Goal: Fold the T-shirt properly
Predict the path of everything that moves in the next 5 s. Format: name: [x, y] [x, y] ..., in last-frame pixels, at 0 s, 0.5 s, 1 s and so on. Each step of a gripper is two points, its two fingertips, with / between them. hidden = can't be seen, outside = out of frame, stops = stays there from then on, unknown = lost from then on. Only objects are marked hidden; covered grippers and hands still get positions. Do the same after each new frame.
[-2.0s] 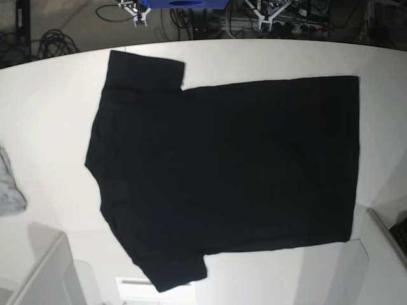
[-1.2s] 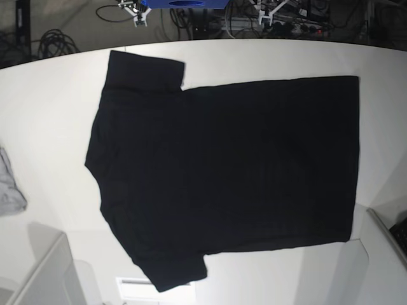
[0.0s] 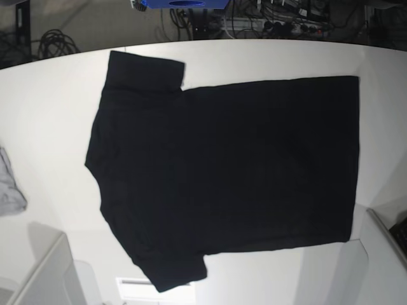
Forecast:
robot's left gripper: outside outside [295, 9]/[295, 8] [325, 32]/[324, 32] [333, 56]/[333, 56] [340, 65]/[313, 63] [364, 72]/[342, 73] [383, 65]/[365, 71] [373, 76]/[355, 82] [367, 79]/[350, 87] [356, 90]/[340, 97]
robot's right gripper: outside outside [121, 6]/[120, 6] [94, 45]/[94, 45] [94, 82]/[94, 82] [105, 94]/[90, 85] [114, 87]/[99, 79] [126, 83]/[111, 76] [122, 73]/[121, 73] stops

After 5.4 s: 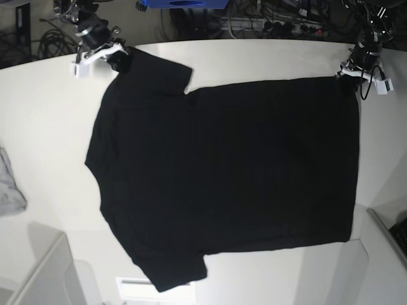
black T-shirt: [218, 168] [220, 158] [222, 148] [225, 142] [226, 140] [227, 143] [228, 147] [230, 154] [232, 162] [232, 164] [240, 157]
robot's left gripper: [347, 94]/[346, 94] [348, 79]/[347, 79] [348, 68]/[347, 68] [354, 64]/[354, 64] [359, 63]/[358, 64] [358, 76]/[357, 76] [368, 86]/[367, 86] [372, 99]/[372, 99] [375, 109]/[374, 110] [369, 94]/[368, 94] [387, 85]/[387, 85]
robot's right gripper: [121, 73]/[120, 73] [121, 65]/[121, 65] [121, 53]/[121, 52] [121, 52]/[121, 52] [123, 52]/[122, 52] [124, 78]/[124, 78] [127, 101]/[126, 101] [127, 130]/[127, 130] [127, 145]/[127, 145] [131, 126]/[131, 125] [113, 128]/[112, 128]

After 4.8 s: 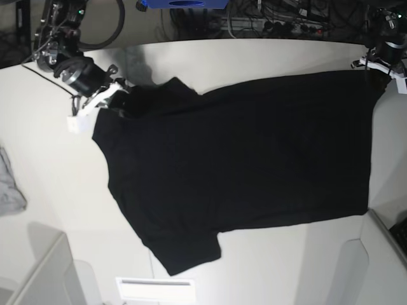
black T-shirt: [231, 159] [242, 159] [245, 162] [243, 166] [240, 168] stops
robot's left gripper: [377, 90]/[376, 90] [386, 86]/[385, 86] [391, 92]/[390, 92] [391, 110]/[390, 111] [391, 119]/[391, 119] [388, 121]/[388, 121] [380, 123]/[380, 123] [379, 130]/[379, 131] [382, 125]/[376, 134] [402, 125]/[386, 142] [394, 82]/[379, 97]
robot's right gripper: [133, 122]/[132, 122] [111, 131]/[111, 130] [132, 145]/[132, 145] [140, 151]/[139, 151] [143, 154]/[143, 154] [151, 161]/[150, 161] [152, 164]/[152, 163] [153, 166]/[153, 166] [153, 168]/[144, 162] [134, 159]/[125, 152] [126, 121]/[116, 109]

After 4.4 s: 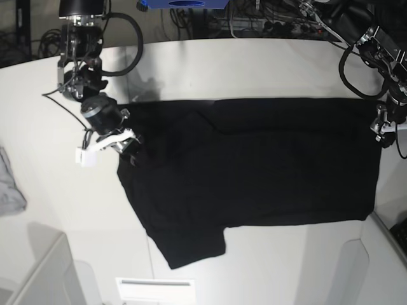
black T-shirt: [240, 168] [240, 168] [240, 168] [240, 168] [240, 167] [240, 167] [239, 157] [235, 142] [222, 132] [223, 124] [224, 122]
robot's left gripper: [397, 129]/[383, 148] [400, 86]/[384, 100] [385, 100]/[370, 114] [386, 109]/[373, 125] [387, 115]/[376, 130] [380, 116]/[379, 117] [380, 101]/[380, 102] [379, 87]/[378, 88] [367, 82]/[365, 83] [367, 69]/[365, 70] [377, 68]/[359, 76]
robot's right gripper: [140, 170]/[130, 165] [121, 123]/[113, 113] [129, 118]/[120, 107] [128, 122]/[119, 110] [127, 125]/[118, 113] [124, 121]/[122, 118] [112, 111]/[111, 110] [107, 97]/[106, 97] [91, 79]/[91, 79] [91, 74]/[90, 74] [94, 75]/[87, 65]

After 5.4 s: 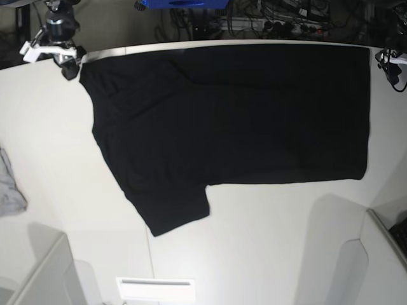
robot's left gripper: outside/[393, 85] [398, 121]/[398, 121] [387, 134]/[387, 134] [393, 132]/[393, 132] [394, 126]/[394, 126] [394, 130]/[394, 130] [394, 155]/[374, 162] [382, 170]/[362, 177] [370, 176]/[350, 183] [352, 182]/[351, 182] [359, 178]/[358, 178]
robot's right gripper: [64, 81]/[58, 70] [87, 146]/[77, 139] [95, 193]/[85, 183] [123, 215]/[110, 209] [144, 214]/[129, 209] [137, 208]/[137, 208] [138, 208]/[138, 208] [138, 208]/[138, 208] [138, 209]/[138, 208] [135, 207]/[135, 207] [133, 214]/[132, 214]

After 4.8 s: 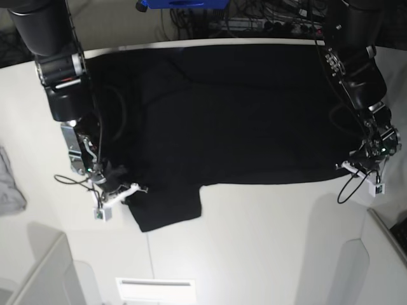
black T-shirt: [221, 121] [222, 119] [223, 116] [223, 110] [226, 102] [227, 95] [227, 90] [227, 87] [225, 85] stops
robot's left gripper: [354, 178]/[353, 178] [362, 172]/[361, 172] [367, 166]/[365, 166] [371, 150]/[369, 150] [368, 140]/[367, 140] [374, 127]/[373, 127] [374, 116]/[373, 116] [383, 109]/[382, 109] [376, 92]/[375, 92] [367, 83]/[365, 83] [392, 91]/[373, 90]
robot's right gripper: [129, 208]/[129, 208] [138, 207]/[138, 207] [125, 198]/[125, 198] [119, 190]/[119, 190] [108, 172]/[108, 172] [115, 153]/[115, 153] [106, 136]/[106, 136] [95, 119]/[95, 119] [101, 101]/[101, 101] [103, 96]/[102, 96] [98, 101]/[92, 99]

